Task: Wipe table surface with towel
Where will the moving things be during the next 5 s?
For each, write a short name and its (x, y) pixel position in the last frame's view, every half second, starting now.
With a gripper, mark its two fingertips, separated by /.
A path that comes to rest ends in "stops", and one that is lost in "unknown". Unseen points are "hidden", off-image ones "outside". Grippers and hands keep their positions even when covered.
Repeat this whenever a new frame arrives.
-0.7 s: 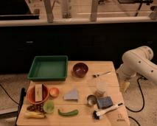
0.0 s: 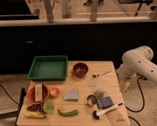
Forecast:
robot's right gripper: (122, 91)/(118, 74) (122, 91)/(118, 74) (122, 92)/(118, 74) (117, 96)/(113, 78) (113, 99)/(108, 81) (108, 102)/(102, 83) (104, 104)/(97, 86) (100, 105)/(92, 88) (96, 106)/(88, 89) (94, 107)/(85, 90) (91, 107)/(82, 91)

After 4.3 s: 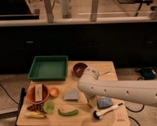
robot's right gripper: (94, 106)/(86, 89) (91, 107)/(83, 90) (89, 108)/(80, 91) (87, 107)/(78, 91) (85, 107)/(77, 91) (83, 107)/(75, 91) (81, 107)/(74, 91) (81, 106)/(73, 91) (80, 105)/(72, 91) (80, 104)/(72, 90) (81, 103)/(72, 90)

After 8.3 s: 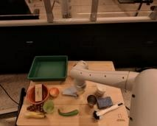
light gray towel: (71, 92) (71, 92) (70, 92) (70, 92) (70, 92) (72, 92) (73, 93) (74, 93) (75, 90) (72, 89) (69, 93)
robot's right gripper: (80, 95)/(79, 94) (82, 97)/(77, 92) (83, 100)/(72, 89) (81, 100)/(71, 89) (80, 101)/(69, 90) (77, 98)/(72, 93) (75, 95)/(75, 94) (77, 95)/(76, 94) (79, 92)/(79, 92) (76, 89)/(75, 89) (70, 93)/(69, 92)

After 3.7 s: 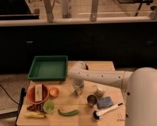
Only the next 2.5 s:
light gray towel: (75, 93) (76, 89) (70, 89) (69, 95) (69, 99) (76, 96)
robot's right gripper: (78, 94)/(77, 94) (79, 90)/(78, 90) (74, 89)/(73, 89) (68, 96)/(68, 96) (72, 101)/(71, 100) (79, 95)/(79, 95)

